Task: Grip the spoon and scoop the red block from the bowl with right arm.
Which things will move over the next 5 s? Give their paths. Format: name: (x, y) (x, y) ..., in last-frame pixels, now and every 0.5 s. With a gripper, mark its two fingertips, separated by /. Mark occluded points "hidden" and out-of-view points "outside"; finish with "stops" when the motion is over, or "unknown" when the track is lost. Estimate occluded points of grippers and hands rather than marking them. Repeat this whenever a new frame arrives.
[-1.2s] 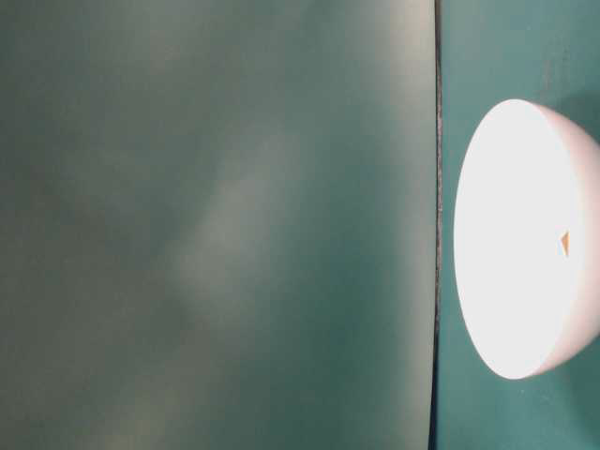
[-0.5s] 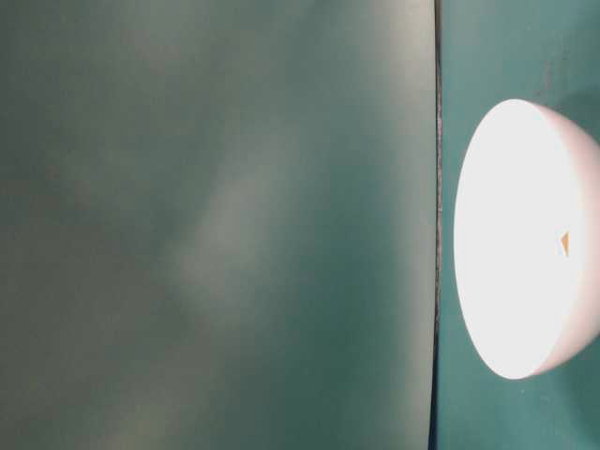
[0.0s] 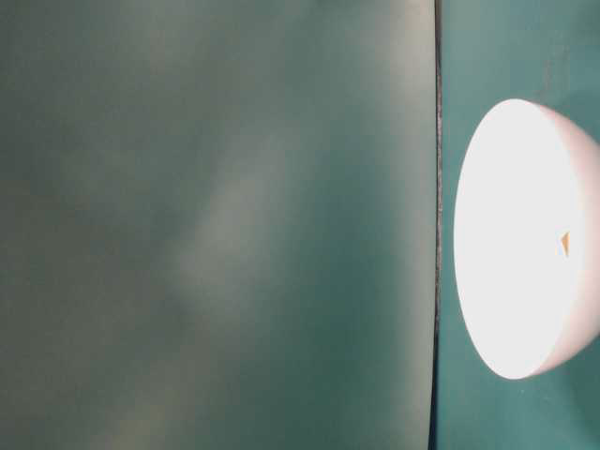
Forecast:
red plastic spoon: hidden hidden hidden hidden (510, 63) (451, 138) (526, 153) (536, 155) (535, 183) (521, 223) (513, 244)
small red block: (573, 245) (573, 245) (573, 245) (573, 245) (573, 245) (573, 245) (574, 246) (575, 257) (571, 285) (543, 318) (527, 321)
robot's right gripper: outside outside outside outside outside (368, 28)/(399, 27) (474, 72)/(482, 58) (482, 100)/(478, 86) (478, 134)/(473, 122) (462, 172)/(458, 157) (459, 195)/(456, 178)

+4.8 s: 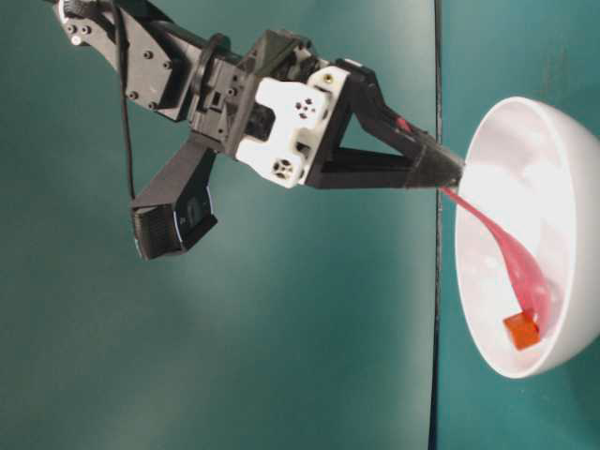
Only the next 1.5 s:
red plastic spoon: (508, 246) (523, 240) (393, 228) (253, 218)
small red block: (522, 331) (536, 303) (395, 297) (249, 286)
robot's right gripper: (453, 194)/(450, 177) (481, 185)/(475, 169) (324, 163)/(338, 154) (176, 129)/(210, 129)

